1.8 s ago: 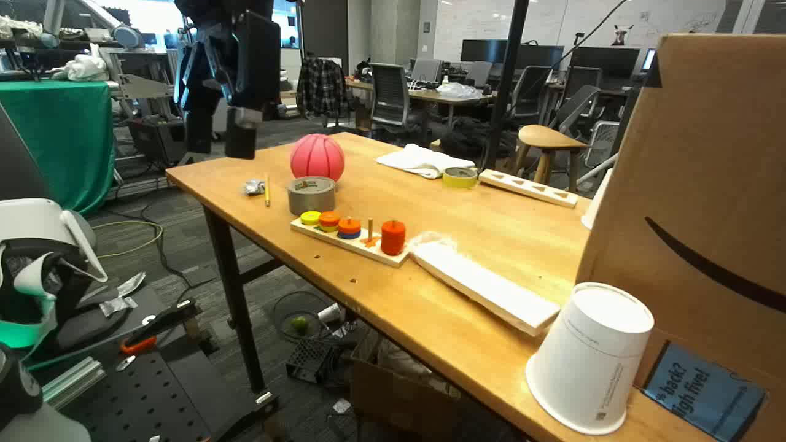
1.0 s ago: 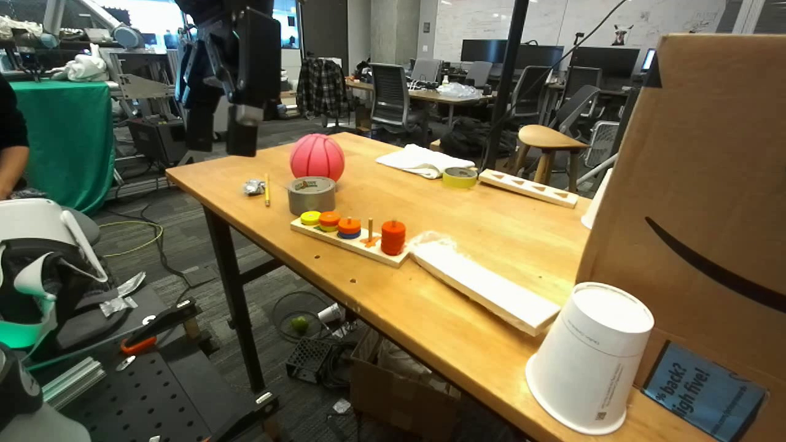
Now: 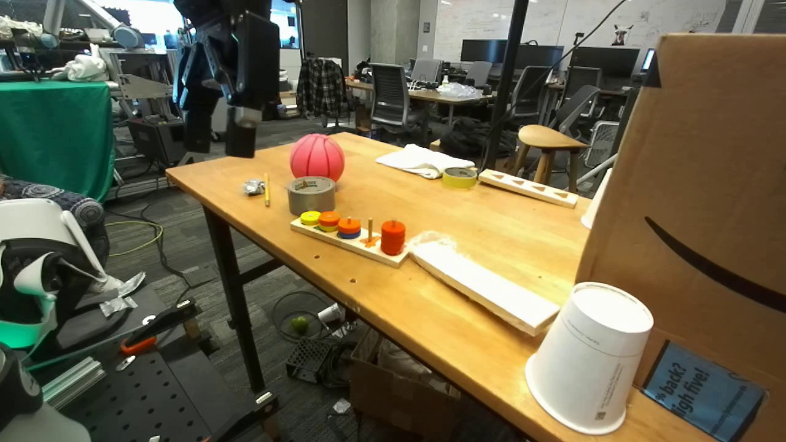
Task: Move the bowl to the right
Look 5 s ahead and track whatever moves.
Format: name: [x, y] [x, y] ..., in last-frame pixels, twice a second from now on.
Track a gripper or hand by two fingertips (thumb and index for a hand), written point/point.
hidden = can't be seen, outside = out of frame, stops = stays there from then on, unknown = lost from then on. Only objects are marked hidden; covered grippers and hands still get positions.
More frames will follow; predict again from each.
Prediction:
pink mini basketball: [317, 161] [317, 161] [317, 161] [317, 161] [317, 161] [317, 161] [317, 161] [318, 161] [334, 166] [361, 171] [353, 170]
human hand: outside outside [49, 158]/[55, 177] [99, 172]/[102, 189] [117, 182]/[116, 198] [110, 196]/[101, 206] [84, 204]/[70, 207] [56, 201]/[43, 203] outside outside [27, 162]/[22, 178]
gripper: [240, 158]/[199, 154] [238, 115]/[199, 128] [253, 90]/[216, 102] [276, 89]/[238, 93] [269, 96]/[231, 101] [279, 112]/[244, 121] [293, 134]/[264, 143] [300, 150]/[274, 159] [329, 144]/[304, 159] [379, 120]/[348, 141] [344, 107]/[306, 132]

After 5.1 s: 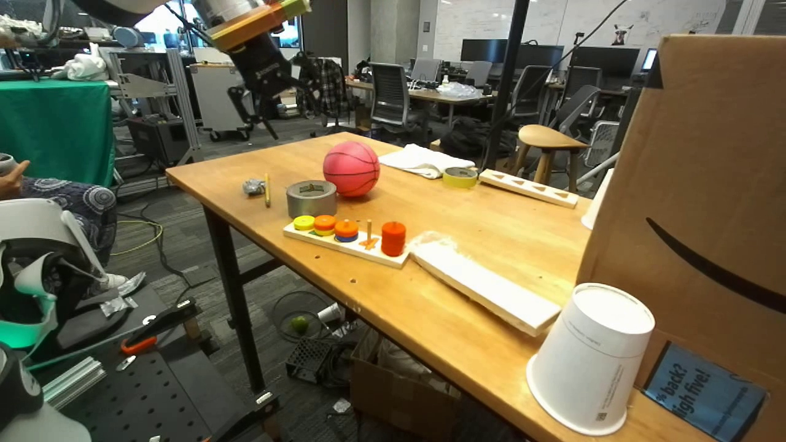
pink mini basketball: [351, 169] [320, 163] [291, 162] [293, 163] [309, 163] [322, 163] [326, 165] [332, 168] [351, 170] [340, 168] [305, 166]
human hand: [27, 162]/[22, 178] [59, 162]/[54, 180] [90, 172]/[83, 188] [102, 183]/[90, 192] [101, 203]/[87, 200] [92, 217]/[78, 213] outside outside [12, 195]/[4, 199] [34, 187]/[21, 193] [52, 158]/[45, 177]
gripper: [318, 113]/[279, 137] [259, 110]/[222, 134] [257, 103]/[221, 126] [253, 110]/[221, 129] [257, 126]/[230, 143] [289, 136]/[268, 150] [296, 151]/[276, 163] [325, 155]/[304, 167] [359, 128]/[338, 148] [359, 125]/[331, 150] [300, 116]/[267, 141]

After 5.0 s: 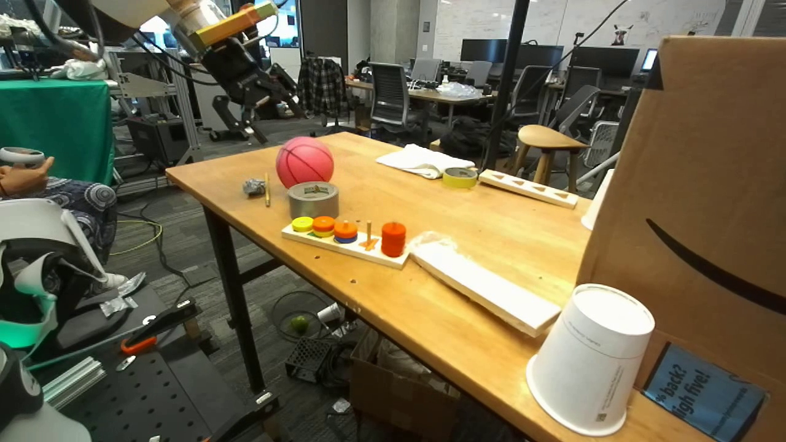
pink mini basketball: [305, 166] [292, 164] [308, 162] [330, 164] [330, 165] [324, 165] [320, 165] [328, 166] [355, 171] [369, 180] [373, 188]
human hand: [52, 158]/[45, 177] [56, 172]/[44, 184] [66, 189]/[48, 190] [77, 198]/[55, 193] outside outside outside outside outside outside outside
gripper: [300, 116]/[267, 141] [250, 114]/[216, 136] [242, 131]/[205, 151] [241, 152]/[199, 164] [258, 158]/[215, 165] [284, 166]/[240, 168] [280, 170]/[236, 167] [293, 168]/[249, 166] [348, 175]/[302, 179] [375, 169]/[326, 181] [327, 149]/[282, 164]

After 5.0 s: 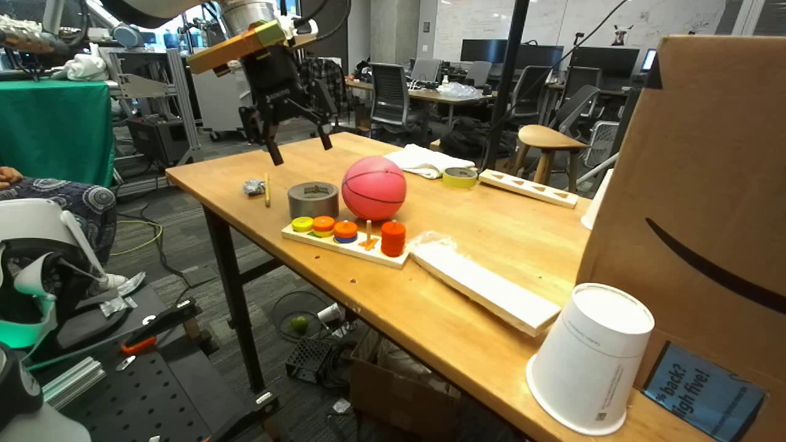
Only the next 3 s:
pink mini basketball: [373, 188] [376, 194] [372, 195] [377, 197] [421, 199] [506, 205] [577, 205]
grey duct tape roll: [313, 201] [313, 201] [313, 201] [321, 202] [333, 204] stops
human hand: outside [21, 194]/[7, 192] outside outside [6, 131]/[1, 147] outside [11, 155]/[12, 173]
gripper: [327, 149]/[282, 164] [291, 159]/[245, 165] [290, 165]/[245, 166] [316, 191]/[272, 187] [403, 155]/[355, 164] [419, 52]/[369, 82] [350, 79]/[304, 108]

